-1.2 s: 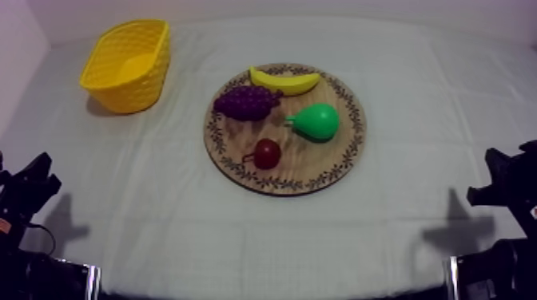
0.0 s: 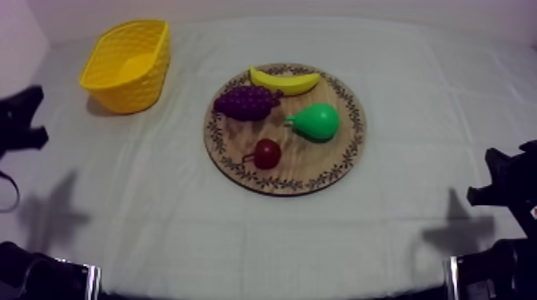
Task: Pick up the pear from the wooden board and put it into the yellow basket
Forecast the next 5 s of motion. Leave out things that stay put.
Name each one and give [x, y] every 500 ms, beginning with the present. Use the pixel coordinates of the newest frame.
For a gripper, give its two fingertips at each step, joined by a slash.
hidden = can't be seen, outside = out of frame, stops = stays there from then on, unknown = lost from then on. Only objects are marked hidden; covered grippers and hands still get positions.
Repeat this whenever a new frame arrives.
green toy pear: [315, 122] [315, 122] [315, 122] [315, 122] [315, 122] [315, 122] [316, 122] [319, 123] [311, 119] [291, 94] [219, 50]
robot's left gripper: [43, 97]/[43, 97] outside [258, 27]/[259, 27] [292, 96]/[300, 109] [274, 80]/[311, 140] [290, 86]/[323, 131] [302, 102]/[333, 143] [299, 114]/[325, 147] [296, 111]/[318, 135] [283, 95]/[307, 118] [204, 47]/[231, 63]

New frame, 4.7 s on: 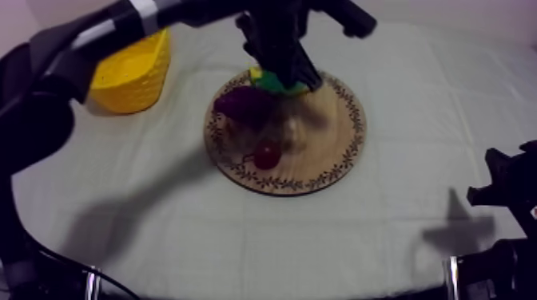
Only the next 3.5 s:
green toy pear: [281, 79] [177, 30] [127, 37] [122, 54] [125, 66] [127, 71] stops
robot's left gripper: [264, 75]/[290, 97] [164, 36]/[190, 49] [115, 43]/[140, 50] [113, 62]/[136, 66] [116, 61]/[141, 66] [122, 53]/[122, 53] [54, 94]/[54, 94] [33, 144]/[33, 144]

